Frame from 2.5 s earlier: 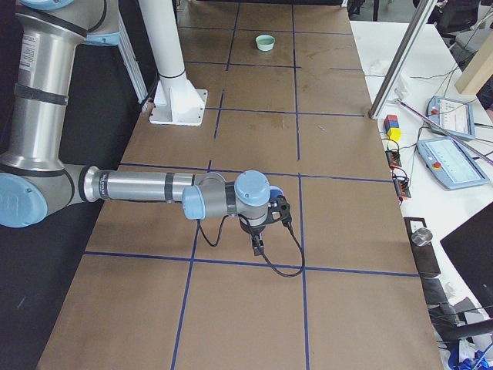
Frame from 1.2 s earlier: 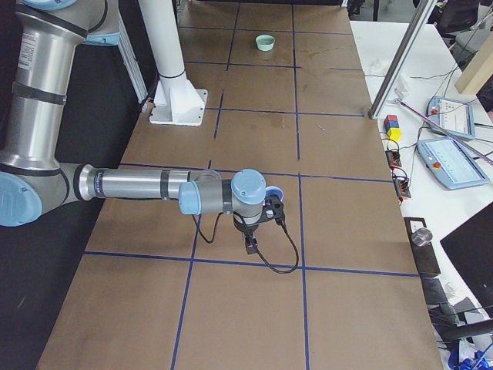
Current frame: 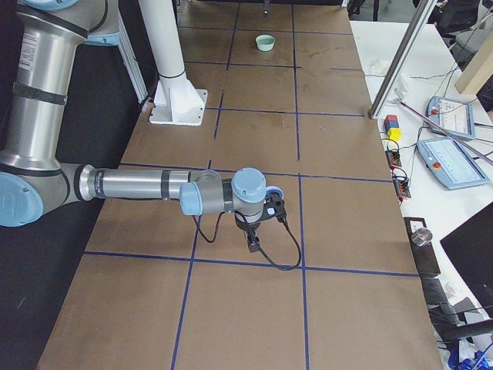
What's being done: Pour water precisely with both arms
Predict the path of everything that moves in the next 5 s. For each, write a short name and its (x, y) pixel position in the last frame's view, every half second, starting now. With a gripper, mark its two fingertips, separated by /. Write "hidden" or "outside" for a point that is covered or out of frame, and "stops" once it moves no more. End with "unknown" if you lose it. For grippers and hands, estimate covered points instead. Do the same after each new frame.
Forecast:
pale green bowl: (265, 42) (265, 42) (265, 42) (265, 42) (264, 42) (264, 45) (266, 53) (267, 65) (269, 80) (270, 93) (270, 99)
robot's left gripper: (267, 13)/(266, 19) (270, 28)/(270, 33) (268, 33)/(267, 38) (265, 38)/(264, 42) (264, 41)/(264, 41) (266, 41)/(266, 41) (269, 49)/(269, 49) (267, 64)/(267, 64) (266, 79)/(266, 79) (270, 91)/(270, 91) (270, 99)/(270, 99)

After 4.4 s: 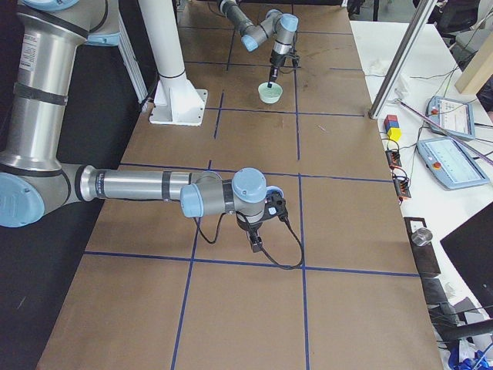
pale green bowl: (270, 92) (270, 98) (270, 103) (269, 107) stops
robot's left gripper: (270, 89)/(270, 89) (270, 98)/(270, 98) (271, 102)/(271, 102) (269, 103)/(269, 103) (269, 100)/(269, 103) (271, 84)/(271, 88) (273, 69)/(272, 73) (273, 63)/(273, 67) stops
robot's right gripper: (246, 222)/(255, 247) (246, 222)/(255, 246) (246, 221)/(254, 245) (246, 221)/(255, 245) (248, 218)/(256, 242) (251, 199)/(258, 222) (246, 187)/(253, 209) (248, 181)/(253, 202) (254, 180)/(255, 200) (254, 185)/(255, 203) (258, 187)/(258, 205)

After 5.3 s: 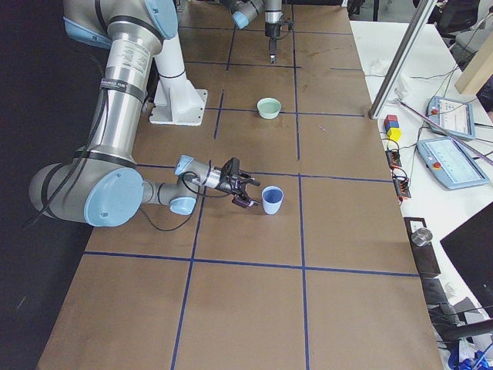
light blue cup: (272, 200) (272, 200) (272, 200) (272, 200) (272, 200) (272, 199) (273, 199) (273, 199) (276, 197) (280, 182) (282, 165)
robot's right gripper: (260, 187)/(260, 205) (262, 191)/(261, 209) (262, 195)/(262, 213) (265, 194)/(264, 213) (267, 195)/(266, 213) (271, 193)/(270, 211) (274, 194)/(273, 212) (278, 191)/(277, 209) (281, 192)/(281, 206) (284, 179)/(286, 192) (286, 158)/(289, 169)

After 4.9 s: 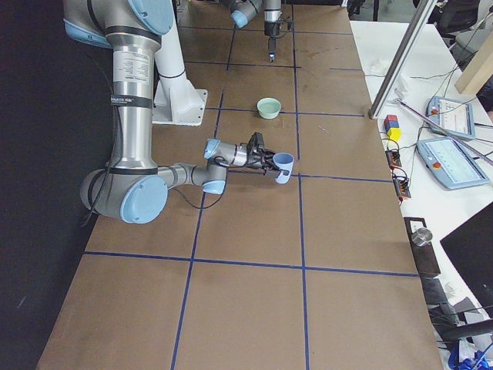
light blue cup: (283, 168) (280, 150) (277, 131) (274, 113) (275, 110) (276, 108) (275, 107) (274, 106) (272, 104) stops
robot's right gripper: (286, 162)/(289, 173) (282, 135)/(287, 145) (278, 112)/(282, 120) (277, 108)/(281, 113) (277, 109)/(282, 111) (278, 108)/(283, 106) (277, 108)/(282, 103) (275, 109)/(282, 102) (273, 108)/(280, 101) (271, 106)/(278, 96) (271, 105)/(277, 94)

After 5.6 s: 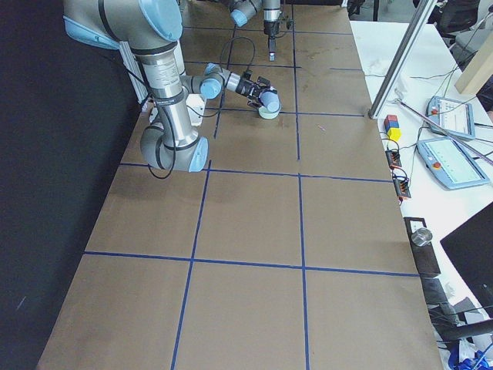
light blue cup: (270, 100) (270, 98) (270, 97) (269, 96) (266, 110) (263, 124) (263, 154) (263, 185) (266, 193) (269, 198) (272, 203)
robot's right gripper: (271, 107)/(277, 94) (271, 107)/(278, 93) (272, 103)/(279, 89) (270, 100)/(277, 91) (267, 109)/(272, 107) (266, 120)/(269, 125) (267, 146)/(269, 155) (267, 179)/(269, 193) (275, 192)/(276, 208) (278, 196)/(279, 211) (278, 197)/(279, 213)

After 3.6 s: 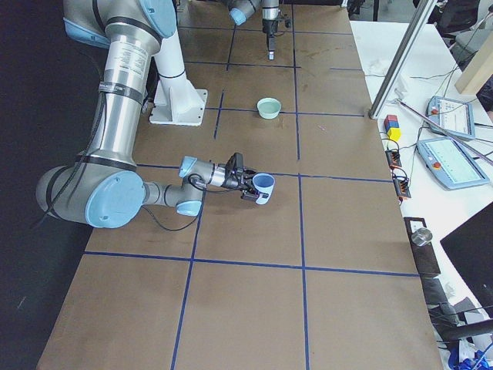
light blue cup: (263, 188) (266, 193) (269, 199) (273, 204) (272, 205) (272, 206) (271, 207) (271, 207) (271, 207) hidden hidden
robot's left gripper: (271, 57)/(272, 61) (271, 57)/(272, 61) (271, 56)/(272, 60) (271, 56)/(272, 60) (271, 56)/(272, 59) (270, 56)/(271, 60) (270, 57)/(271, 60) (270, 57)/(271, 61) (270, 58)/(271, 62) (264, 67)/(265, 72) (261, 76)/(263, 83)
robot's right gripper: (268, 182)/(269, 196) (275, 193)/(276, 209) (278, 196)/(279, 212) (278, 197)/(279, 213) (276, 199)/(277, 218) (274, 198)/(276, 218) (275, 197)/(278, 217) (280, 194)/(283, 215) (287, 195)/(291, 217) (295, 203)/(301, 227) (296, 208)/(303, 233)

